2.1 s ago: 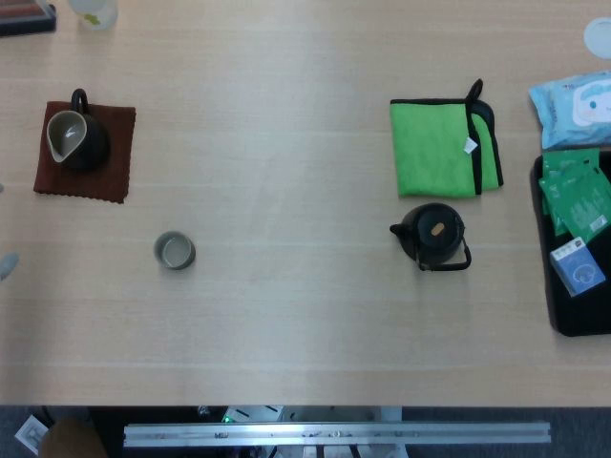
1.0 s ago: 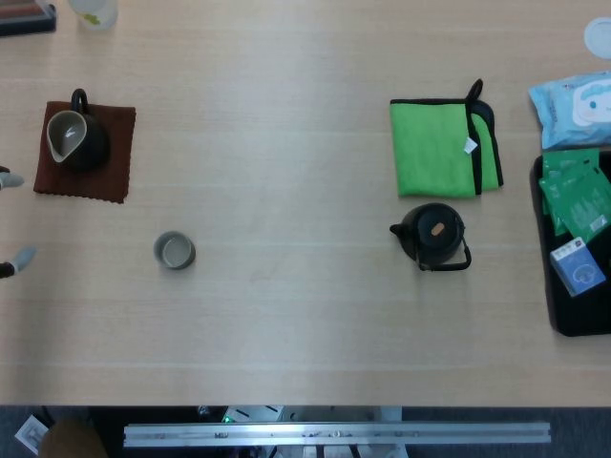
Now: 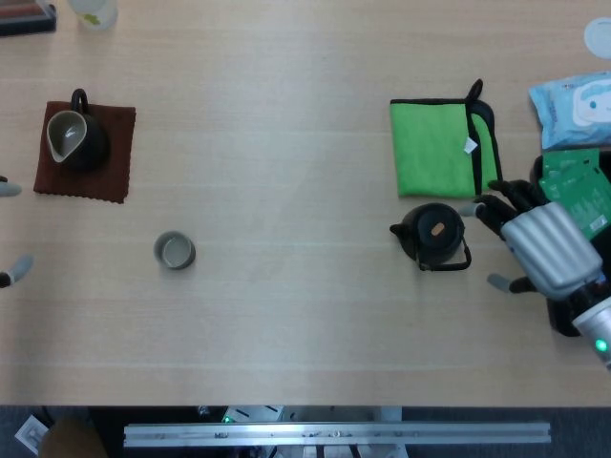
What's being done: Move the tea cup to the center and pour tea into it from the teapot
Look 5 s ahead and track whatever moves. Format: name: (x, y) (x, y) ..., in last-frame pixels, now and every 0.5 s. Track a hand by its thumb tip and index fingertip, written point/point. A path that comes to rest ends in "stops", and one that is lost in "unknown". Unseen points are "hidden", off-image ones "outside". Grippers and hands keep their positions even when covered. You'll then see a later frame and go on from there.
black teapot: (432, 236) (432, 236) (432, 236) (432, 236) (432, 236) (432, 236) (432, 240) (435, 246) (442, 254) (449, 261) (450, 263)
left robot hand: (30, 258)/(18, 190) (23, 262)/(11, 192) (22, 262)/(9, 194) (22, 264)/(10, 196) stops
right robot hand: (491, 279)/(460, 212) (461, 280)/(426, 218) (452, 284)/(414, 225) (462, 296)/(426, 235) (461, 304)/(435, 256) (458, 309)/(432, 261) (459, 315)/(432, 266) (468, 319)/(441, 273) (475, 324)/(447, 281) (476, 329)/(450, 289) (483, 335)/(454, 293)

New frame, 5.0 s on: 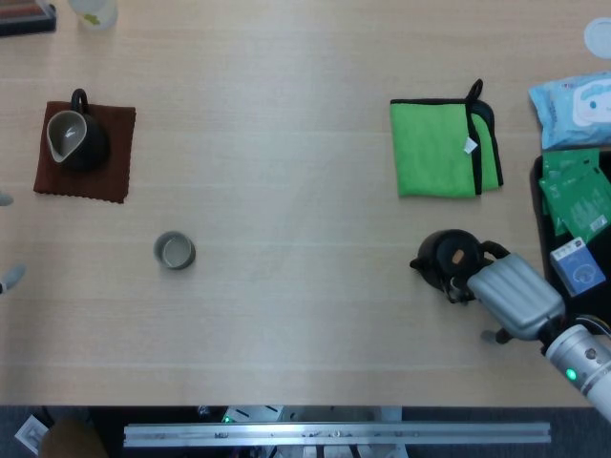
black teapot: (450, 263) (452, 269) (453, 273) (458, 281) (465, 273) (471, 241) (478, 224) (486, 217) (498, 208) (514, 198) (533, 187)
left robot hand: (22, 268)/(11, 200) (21, 268)/(10, 200) (22, 268)/(10, 200) (22, 268)/(11, 200) (26, 267)/(16, 199) (34, 265)/(26, 197) (41, 265)/(34, 196) (41, 265)/(35, 196) (42, 262)/(35, 192) (57, 254)/(54, 180) (95, 249)/(103, 167)
right robot hand: (483, 335)/(454, 293) (482, 335)/(475, 313) (471, 323)/(474, 306) (460, 310)/(473, 295) (460, 291)/(481, 275) (468, 258)/(497, 243) (464, 237)/(515, 225) (476, 205)/(524, 214) (493, 183)/(534, 204) (507, 176)/(549, 196) (526, 168)/(568, 191)

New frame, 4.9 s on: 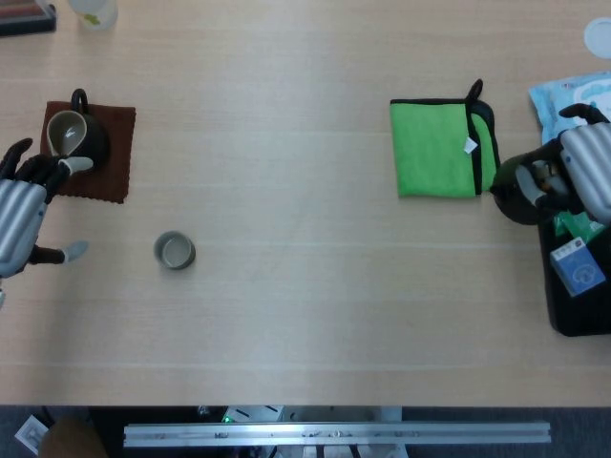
black teapot: (528, 188) (548, 185) (555, 190) (559, 192) (565, 192) stops
small grey tea cup: (175, 250) (175, 250) (175, 250) (175, 250) (175, 250) (175, 249) (179, 247) (188, 240) (215, 231) (257, 224) (278, 220)
left robot hand: (85, 245)/(90, 163) (123, 259)/(141, 176) (134, 274)/(155, 203) (151, 281)/(172, 219) (162, 278)/(182, 223) (167, 273)/(184, 226) (172, 270)/(188, 225) (181, 263)/(197, 219) (207, 254)/(223, 210) (248, 246)/(266, 204) (271, 241)/(289, 200)
right robot hand: (520, 170)/(562, 192) (541, 164)/(583, 187) (548, 169)/(591, 191) (552, 171)/(596, 193) (559, 172)/(602, 194) (565, 172)/(606, 193) stops

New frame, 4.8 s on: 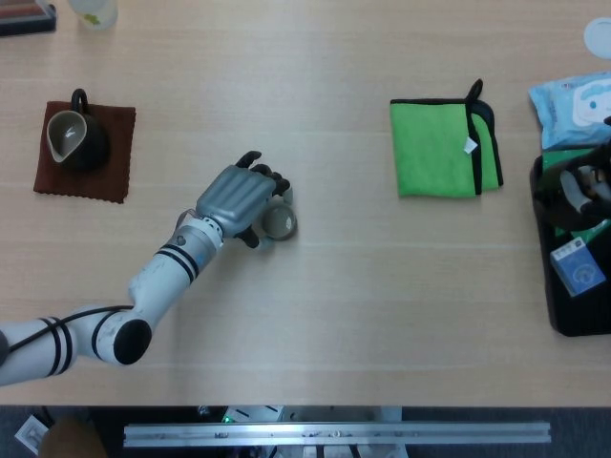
black teapot: (568, 195) (571, 195) (568, 193) (538, 190) (479, 189) (421, 189) (382, 186) (350, 184) (327, 179) (311, 174) (315, 171)
left robot hand: (270, 242)/(288, 201) (272, 239)/(290, 198) (268, 235)/(294, 174) (223, 207)/(244, 134) (154, 202)/(166, 120) (118, 218)/(124, 133) (118, 227)/(123, 142) (117, 232)/(121, 145) (110, 233)/(112, 146) (103, 234)/(102, 146) (101, 235)/(99, 147)
right robot hand: (564, 175)/(607, 196) (568, 176)/(609, 197) (561, 175)/(604, 196) (526, 175)/(569, 193) (460, 178)/(499, 191) (398, 179)/(432, 188) (356, 176)/(387, 185) (320, 177)/(351, 184) (293, 177)/(324, 181) (273, 178)/(303, 178) (271, 180)/(302, 176)

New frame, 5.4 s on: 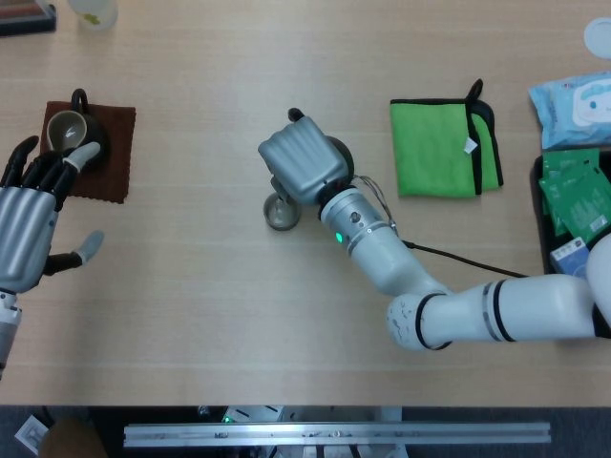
black teapot: (317, 170) (321, 168) (324, 167) (327, 171) (324, 179) (338, 182) (379, 199) (424, 219) (452, 231) (458, 236) (458, 238)
left robot hand: (100, 234)/(97, 147) (102, 234)/(99, 146) (102, 235)/(99, 147) (101, 235)/(97, 147) (102, 234)/(99, 147) (105, 234)/(102, 146) (115, 236)/(116, 149) (121, 234)/(123, 149) (120, 236)/(123, 151) stops
right robot hand: (273, 179)/(304, 176) (276, 179)/(306, 175) (279, 180)/(309, 175) (282, 182)/(312, 178) (283, 183)/(314, 183) (304, 177)/(334, 183) (352, 190)/(383, 197) (403, 212)/(434, 217) (432, 225)/(464, 231) (437, 230)/(468, 236) (439, 233)/(468, 239)

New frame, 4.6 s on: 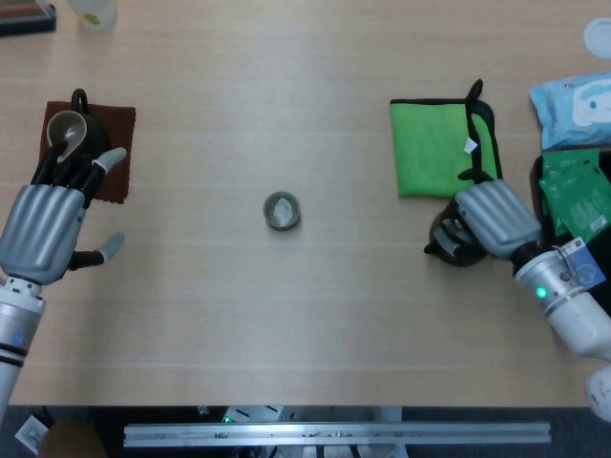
left robot hand: (121, 236)/(124, 152) (123, 237)/(127, 153) (126, 238)/(130, 154) (129, 238)/(134, 154) (130, 237)/(135, 154) (132, 236)/(137, 153) (133, 236)/(137, 153) (130, 236)/(134, 152) (127, 234)/(131, 150) (124, 229)/(127, 145) (120, 223)/(121, 137)
right robot hand: (437, 231)/(468, 237) (439, 234)/(468, 239) (440, 237)/(469, 243) (442, 239)/(471, 244) (445, 240)/(474, 244) (447, 239)/(476, 243) (448, 251)/(473, 243) (450, 258)/(465, 240) (455, 248)/(448, 200) (483, 224)/(466, 143) (520, 203)/(512, 114)

